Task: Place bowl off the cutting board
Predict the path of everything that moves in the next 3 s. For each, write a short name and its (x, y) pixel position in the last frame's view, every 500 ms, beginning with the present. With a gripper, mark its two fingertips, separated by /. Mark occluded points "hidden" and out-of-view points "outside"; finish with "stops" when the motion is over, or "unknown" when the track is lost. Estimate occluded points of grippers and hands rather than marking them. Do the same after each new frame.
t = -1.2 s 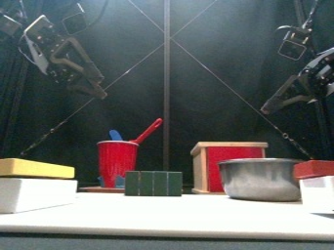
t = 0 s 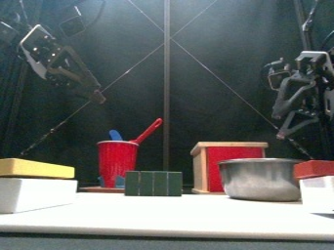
stainless steel bowl: (262, 180) (263, 179) (264, 178) (269, 163) (292, 118) (312, 163) (311, 178)
left gripper: (99, 88)/(103, 101) (97, 91)/(101, 104) (96, 95)/(99, 107) (94, 98)/(98, 110) (95, 98)/(98, 109) stops
right gripper: (275, 117)/(280, 137) (275, 134)/(281, 148) (275, 152)/(281, 159) (280, 149)/(287, 150) (303, 100)/(311, 99) (320, 154)/(327, 154) (317, 167)/(328, 169)

